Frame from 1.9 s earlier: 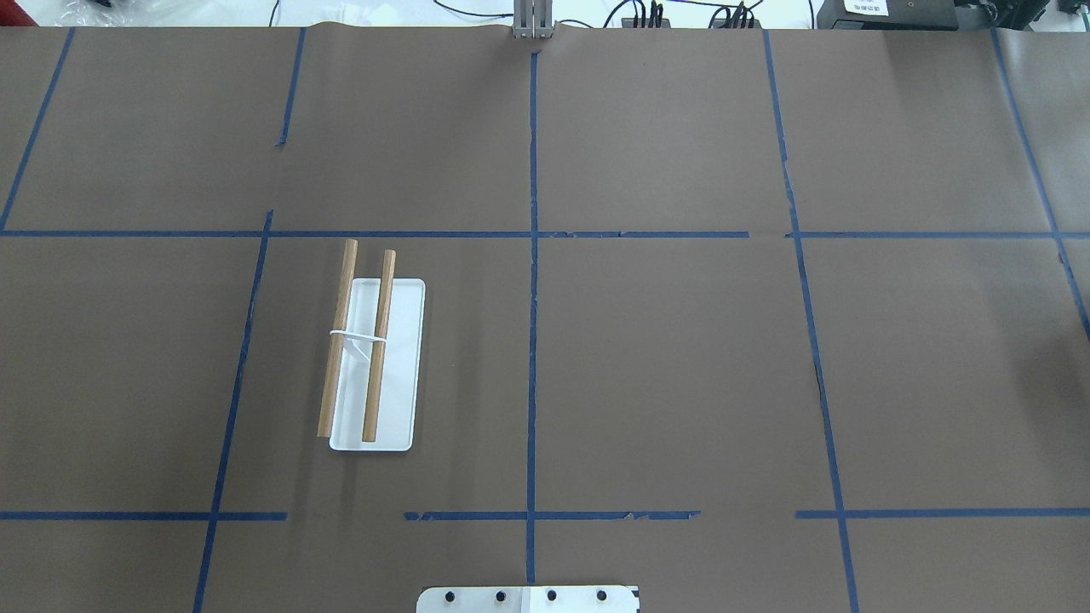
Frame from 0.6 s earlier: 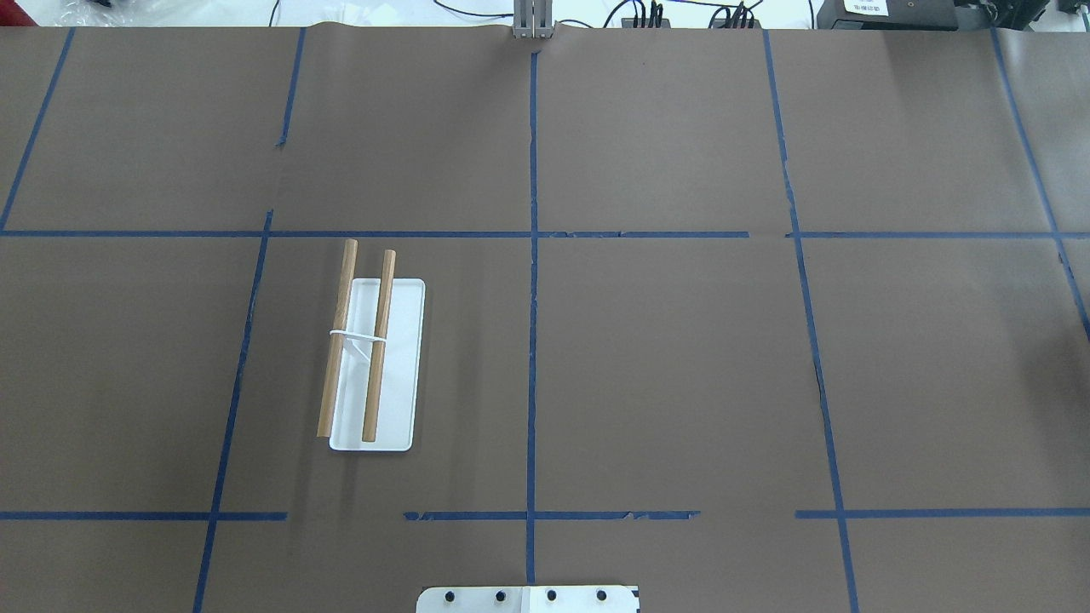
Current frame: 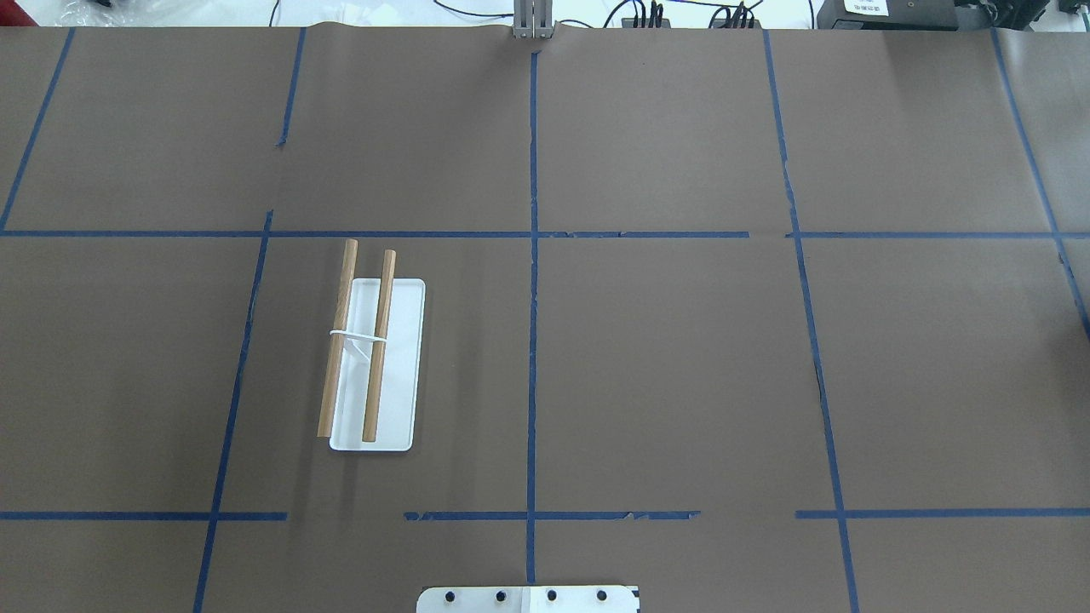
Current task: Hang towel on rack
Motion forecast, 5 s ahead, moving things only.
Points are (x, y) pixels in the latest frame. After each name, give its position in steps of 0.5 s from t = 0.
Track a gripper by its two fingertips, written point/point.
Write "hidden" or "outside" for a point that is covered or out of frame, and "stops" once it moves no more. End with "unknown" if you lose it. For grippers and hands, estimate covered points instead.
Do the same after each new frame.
purple towel: hidden hidden hidden hidden hidden hidden (999, 199) (864, 182) (751, 184) (659, 205) (594, 234)
robot's left gripper: outside outside outside outside outside outside outside outside/(8, 115) (115, 129)/(181, 114) (307, 195)/(372, 155) (390, 225)/(446, 172)
robot's right gripper: outside outside outside outside outside outside (1060, 156)/(1061, 156) (901, 126)/(902, 126) (778, 133)/(779, 133) (677, 153)/(678, 153) (579, 185)/(580, 185)

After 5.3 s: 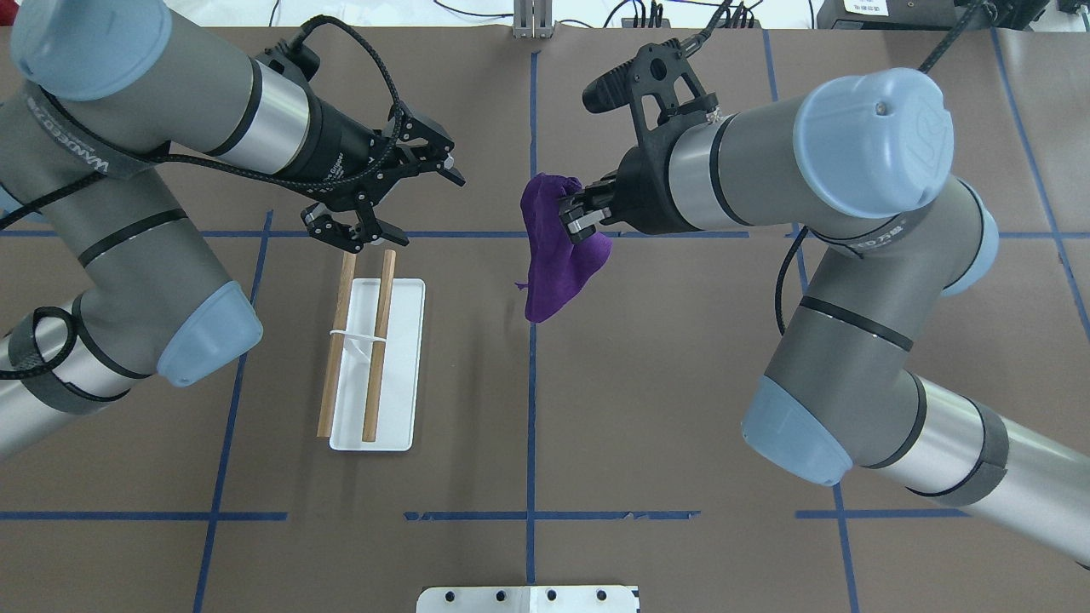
purple towel: (560, 249) (547, 265) (531, 289) (527, 300) (531, 300) (536, 302) (514, 301) (473, 307) (446, 325) (410, 320) (361, 306)
robot's left gripper: (407, 236)/(459, 182) (438, 247)/(488, 189) (443, 245)/(490, 187) (450, 259)/(496, 205) (464, 269)/(500, 227) (492, 261)/(493, 259) (488, 262)/(490, 260) (462, 265)/(463, 264) (411, 257)/(412, 256) (307, 260)/(308, 259) (230, 273)/(231, 272)
robot's right gripper: (563, 206)/(564, 205) (550, 225)/(550, 224) (531, 257)/(532, 256) (529, 269)/(530, 268) (534, 267)/(534, 266) (533, 268)/(533, 267) (532, 275)/(538, 269) (577, 309)/(629, 262) (661, 255)/(722, 219) (798, 191)/(854, 155) (942, 137)/(992, 100)

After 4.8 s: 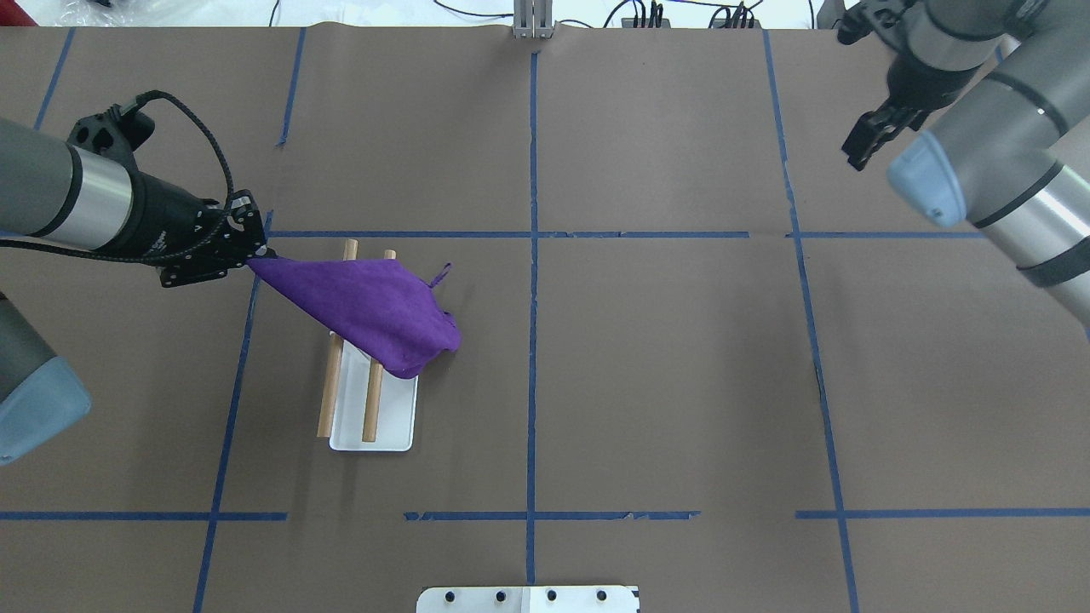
robot's left gripper: (247, 267)/(248, 266) (216, 279)/(219, 278) (149, 293)/(206, 277) (1, 263)/(66, 277) outside outside outside outside outside outside outside
robot's right gripper: (906, 146)/(956, 109) (981, 136)/(1029, 101) (1044, 142)/outside outside outside outside outside stops

